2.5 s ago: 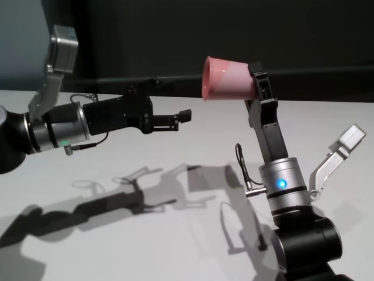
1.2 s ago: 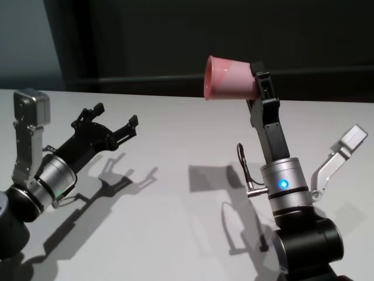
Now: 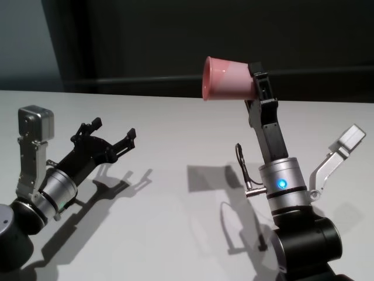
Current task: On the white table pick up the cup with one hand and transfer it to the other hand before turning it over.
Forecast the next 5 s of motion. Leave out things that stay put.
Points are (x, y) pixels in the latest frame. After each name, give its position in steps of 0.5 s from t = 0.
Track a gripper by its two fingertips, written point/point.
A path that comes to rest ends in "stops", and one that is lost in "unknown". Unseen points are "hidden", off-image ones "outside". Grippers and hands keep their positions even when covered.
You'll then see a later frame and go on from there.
pink plastic cup: (230, 80) (258, 78) (287, 77) (275, 79) (264, 81) (252, 83) (241, 106) (228, 131) (213, 151) (207, 163) (202, 173)
robot's right gripper: (255, 64)/(249, 80) (269, 62)/(264, 79) (300, 58)/(300, 74) (314, 48)/(325, 62) (291, 47)/(312, 54) (252, 63)/(278, 61) (233, 88)/(259, 81) (217, 115)/(242, 106) (197, 138)/(220, 127) (188, 154)/(209, 141) (186, 160)/(208, 147)

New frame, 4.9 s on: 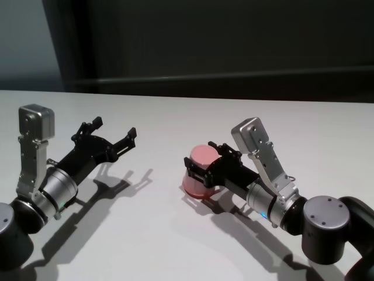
robot's right gripper: (186, 159)/(208, 146) (187, 163)/(208, 150) (187, 166)/(209, 152) (185, 168)/(211, 152) (184, 169)/(212, 151) (184, 167)/(212, 149) (183, 152)/(212, 133) (194, 124)/(226, 106) (222, 108)/(256, 92) (246, 117)/(279, 105) (252, 133)/(285, 124)

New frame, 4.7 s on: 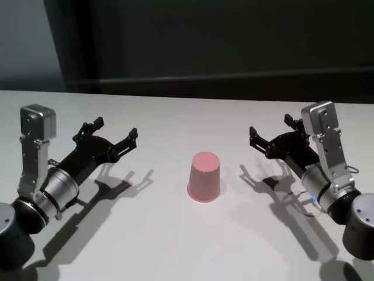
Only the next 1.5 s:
robot's right gripper: (250, 124)/(283, 113) (252, 137)/(285, 128) stops

